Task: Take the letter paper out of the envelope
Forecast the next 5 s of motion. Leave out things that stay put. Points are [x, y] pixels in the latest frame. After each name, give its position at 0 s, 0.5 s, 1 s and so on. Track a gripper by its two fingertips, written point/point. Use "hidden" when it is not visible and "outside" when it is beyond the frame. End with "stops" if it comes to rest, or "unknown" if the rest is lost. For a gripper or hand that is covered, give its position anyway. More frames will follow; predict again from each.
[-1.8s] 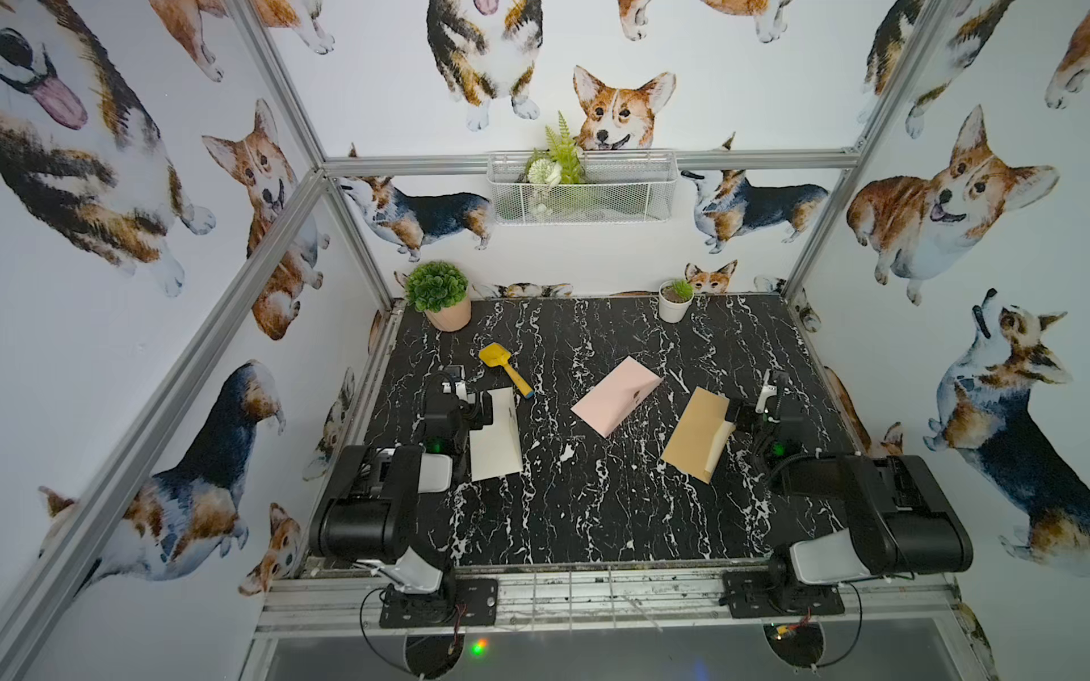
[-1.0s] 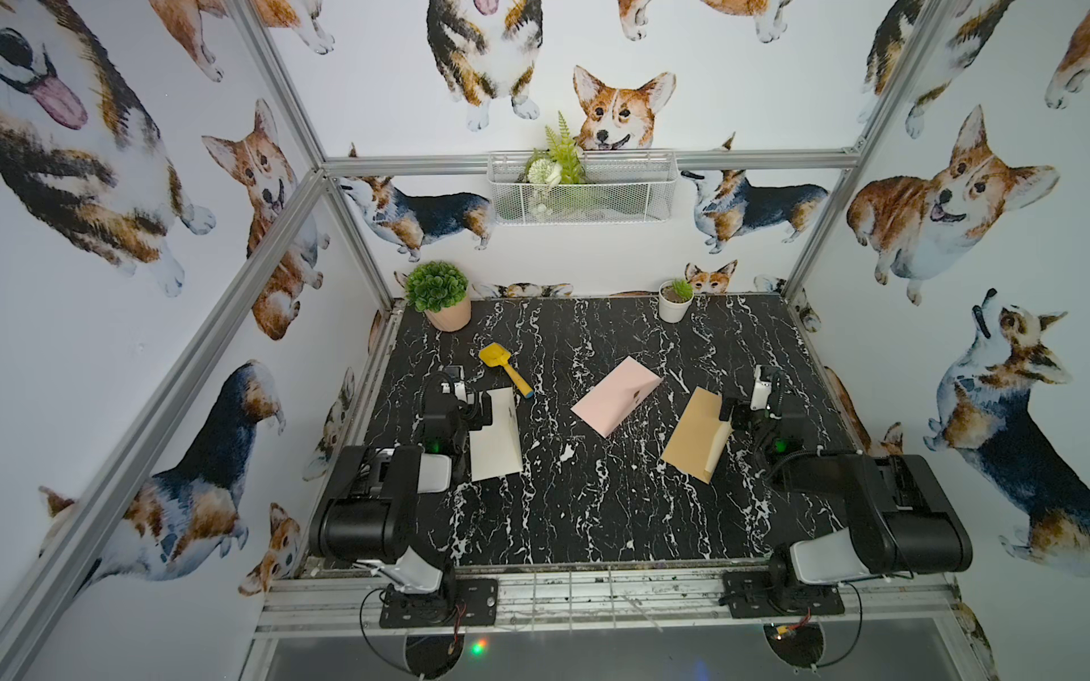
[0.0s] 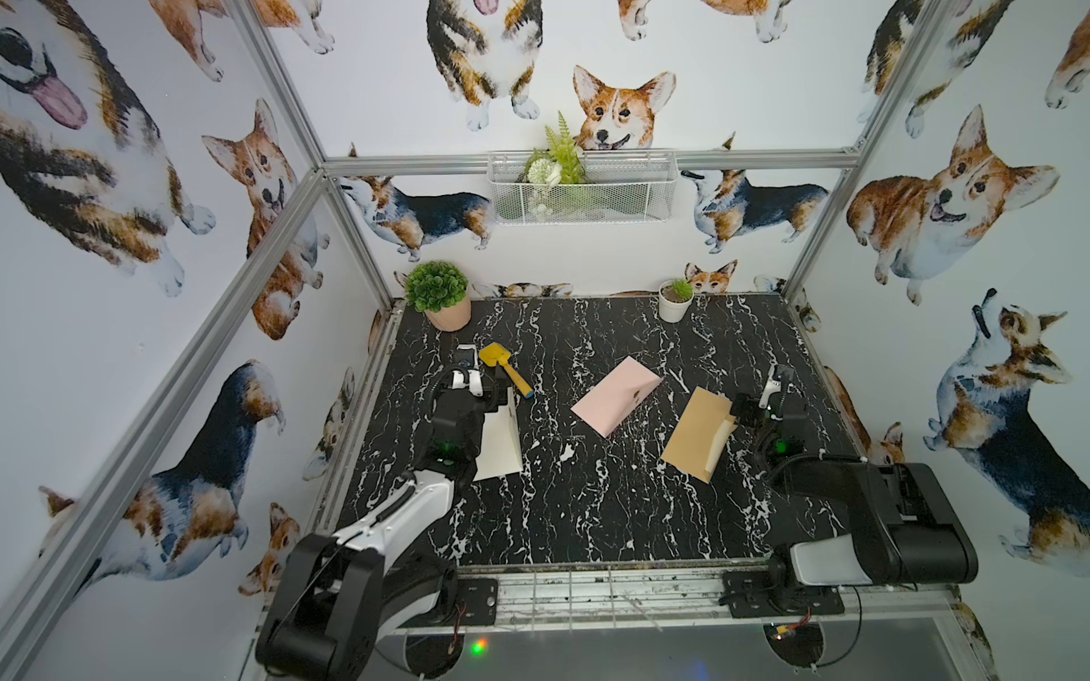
pink envelope: [615, 395] [615, 395] [615, 395] [615, 395] [616, 393] [608, 395] [606, 397] [611, 391] [611, 386] [593, 390] [586, 388]
robot's left gripper: [453, 364]/[496, 363] [519, 391]/[559, 400] [524, 395]/[563, 403] [524, 394]/[564, 402] [526, 394]/[565, 402] [535, 399]/[567, 403] [551, 390]/[575, 395] [540, 394]/[573, 405] [542, 392]/[574, 406] [552, 393]/[580, 406] [556, 393]/[577, 404]
robot's right gripper: [742, 387]/[782, 395] [641, 382]/[676, 372] [631, 423]/[662, 427] [615, 415]/[638, 420] [636, 417]/[636, 417] [635, 411]/[635, 411] [631, 420]/[632, 420] [634, 415]/[634, 415] [636, 409]/[637, 409] [618, 412]/[618, 412] [608, 415]/[608, 415]

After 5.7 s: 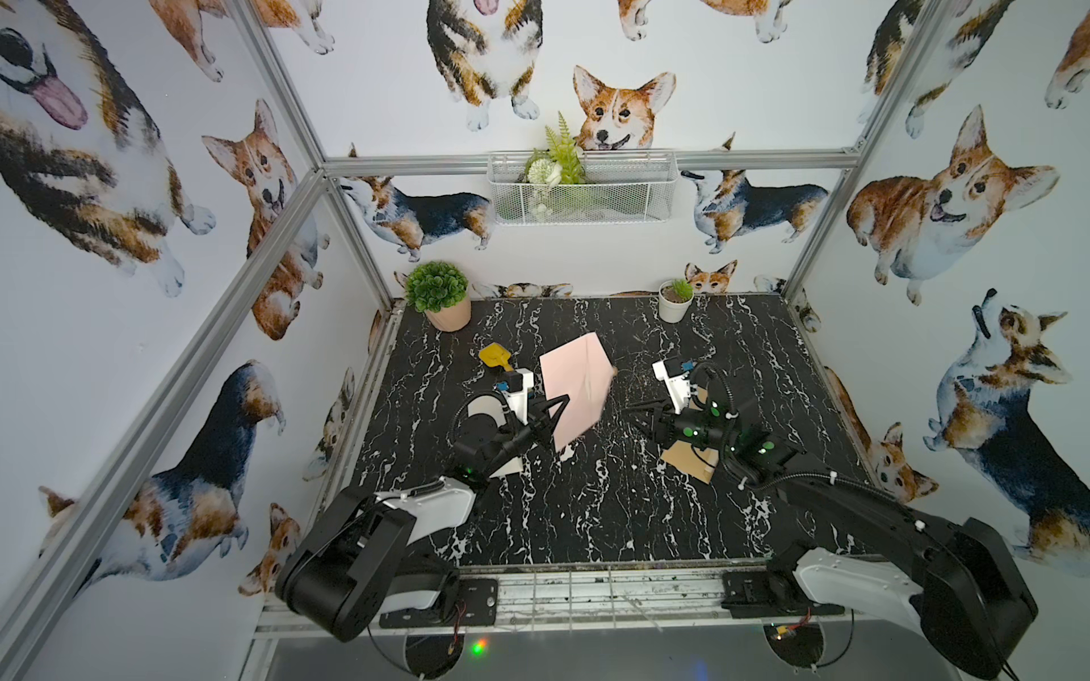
pink envelope: [577, 385] [589, 397] [594, 393] [593, 393] [593, 393] [603, 395] [623, 400] [618, 415] [642, 360] [646, 348] [640, 342]
folded cream letter paper: [579, 386] [591, 395] [596, 393] [596, 393] [596, 393] [605, 395] [627, 401] [634, 404] [659, 360] [658, 342] [655, 330]
robot's right gripper: [623, 413]/[629, 409] [605, 415]/[614, 410] [603, 400]/[609, 398] [612, 394]/[617, 392] [609, 391]/[610, 391] [617, 391]/[617, 391] [639, 398]/[639, 398] [642, 399]/[642, 399] [666, 355]/[666, 355] [665, 357]/[665, 357] [663, 317]/[664, 316]

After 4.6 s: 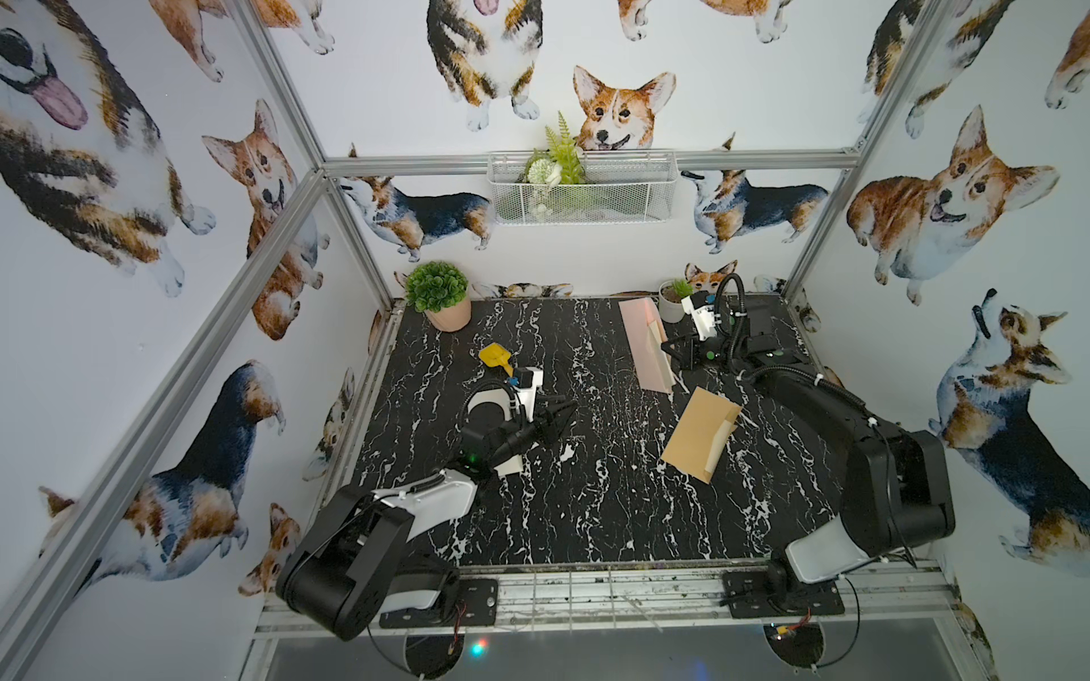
folded cream letter paper: [657, 339] [658, 334] [644, 374] [609, 421] [604, 427] [599, 433] [596, 434] [602, 430] [599, 431] stops
robot's left gripper: [565, 397]/[576, 403] [565, 397]/[576, 404] [563, 398]/[579, 406] [560, 397]/[577, 406] [559, 395]/[576, 403] [547, 394]/[569, 401] [530, 395]/[556, 398] [561, 400]/[577, 403] [574, 416]/[574, 416] stops
robot's right gripper: [663, 346]/[663, 346] [668, 322]/[668, 322] [629, 362]/[629, 362] [622, 411]/[622, 411] [613, 417]/[631, 409] [610, 463]/[630, 447] [584, 454]/[607, 436] [612, 423]/[633, 421] [605, 424]/[621, 425] [606, 427]/[618, 428] [603, 427]/[614, 430]

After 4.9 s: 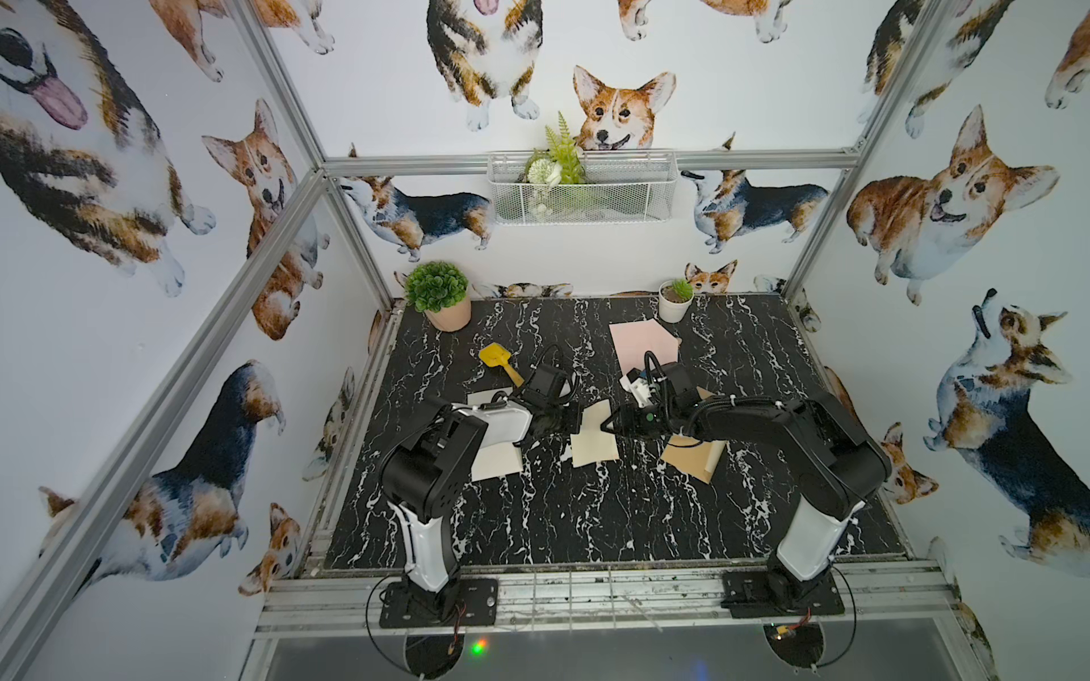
robot's left gripper: [581, 418]/[581, 418] [581, 420]/[581, 420] [580, 421]/[581, 421] [580, 422]/[580, 422] [569, 415]/[569, 415] [564, 420]/[564, 420] [574, 421]/[574, 421] [574, 421]/[574, 422] [573, 422]/[573, 422] [557, 416]/[558, 416] [559, 416]/[559, 416]
robot's right gripper: [603, 427]/[615, 430] [597, 430]/[608, 432] [596, 431]/[607, 434] [596, 437]/[608, 439] [597, 442]/[609, 444] [593, 441]/[604, 443] [588, 439]/[598, 442] stops

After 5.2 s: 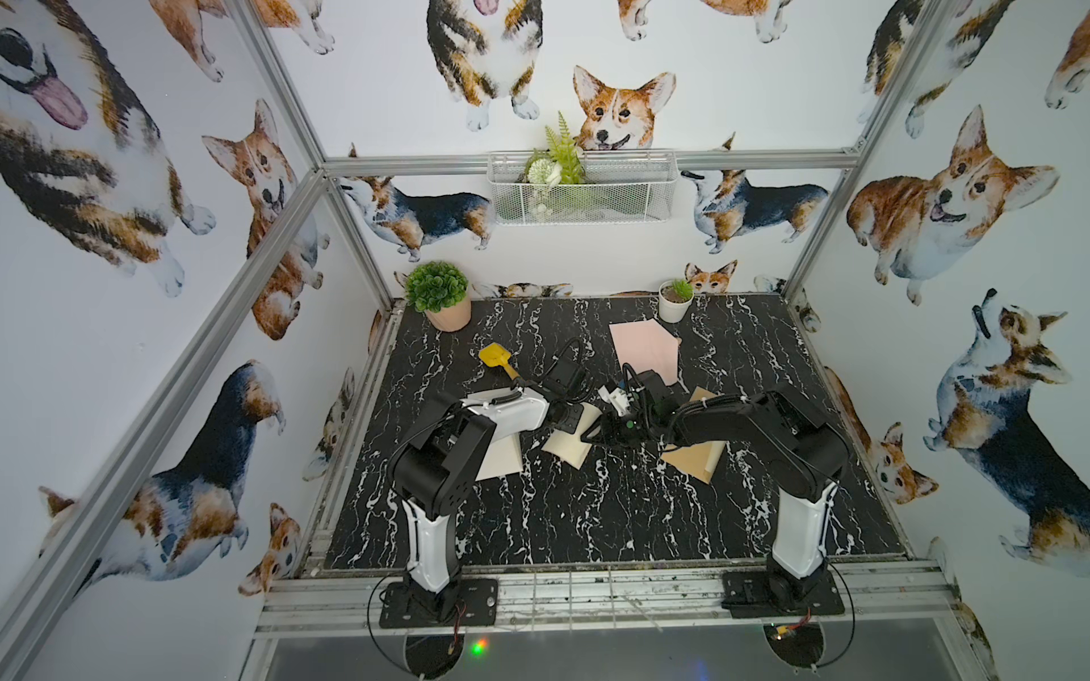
folded cream letter paper: [574, 436] [575, 437] [577, 439] [577, 441] [575, 441] [575, 441] [579, 444] [592, 429] [610, 402] [628, 376] [616, 390]
robot's right gripper: [584, 439]/[593, 442] [582, 435]/[591, 438] [581, 432]/[589, 436] [581, 433]/[589, 437] [576, 434]/[585, 437] [577, 432]/[584, 435] [576, 431]/[579, 432] [584, 423]/[584, 423] [615, 388]/[615, 388] [634, 397]/[634, 397] [626, 412]/[626, 412]

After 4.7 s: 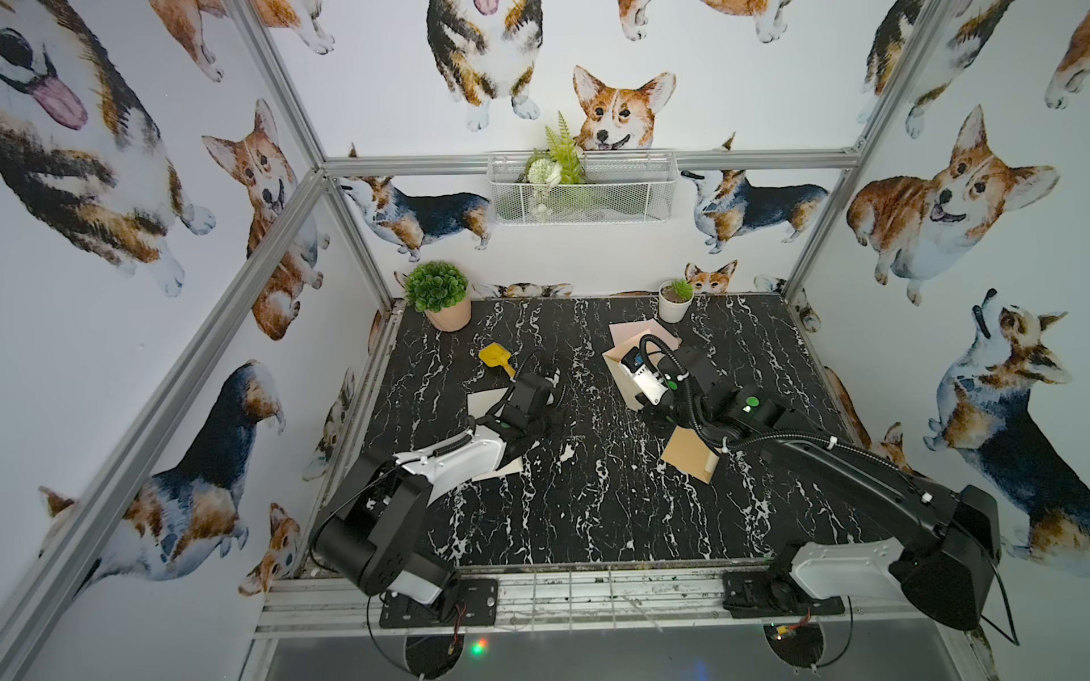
folded cream letter paper: [634, 369] [605, 403] [594, 422] [591, 424] [606, 424] [602, 430] [601, 427] [601, 422] [600, 423] [598, 431] [596, 439]
robot's left gripper: [557, 410]/[557, 410] [553, 407]/[553, 407] [564, 411]/[565, 411] [593, 417]/[593, 417] [603, 422]/[603, 422] [604, 424]/[605, 424] [599, 428]/[599, 428] stops
robot's right gripper: [638, 398]/[638, 397] [614, 431]/[614, 431] [616, 455]/[616, 455] [609, 453]/[609, 453] [617, 454]/[617, 453] [612, 471]/[613, 465] [602, 491]/[608, 471] [612, 464]/[615, 460] [612, 428]/[613, 427] [608, 439]/[608, 439] [607, 460]/[608, 460]

